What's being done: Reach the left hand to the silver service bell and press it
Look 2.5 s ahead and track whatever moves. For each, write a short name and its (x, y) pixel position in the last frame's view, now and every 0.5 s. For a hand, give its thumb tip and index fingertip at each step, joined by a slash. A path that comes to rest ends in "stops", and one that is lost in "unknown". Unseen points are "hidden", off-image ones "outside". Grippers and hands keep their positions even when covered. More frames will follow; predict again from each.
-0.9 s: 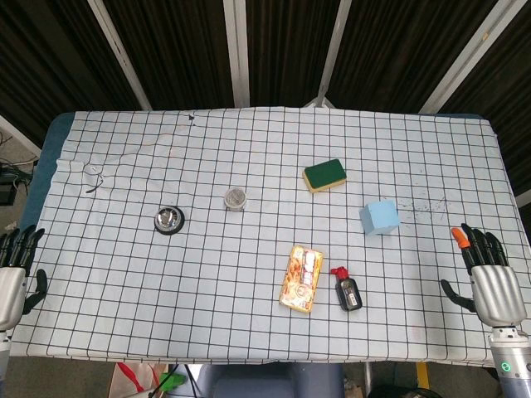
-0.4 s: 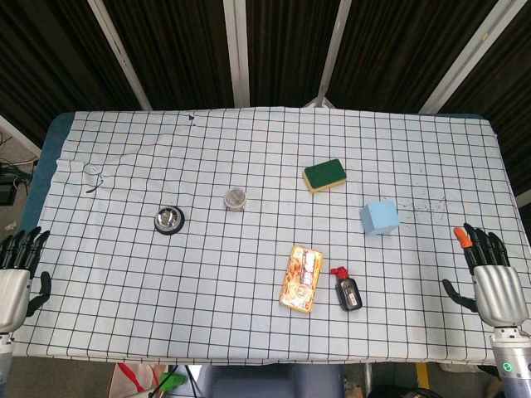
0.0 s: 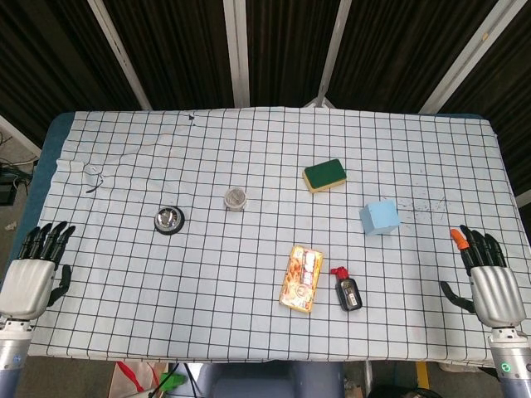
left robot hand: (66, 266)/(74, 227) (115, 231)/(127, 197) (152, 226)/(163, 200) (178, 222)/(187, 203) (173, 221)/(184, 197) (109, 246)/(118, 209)

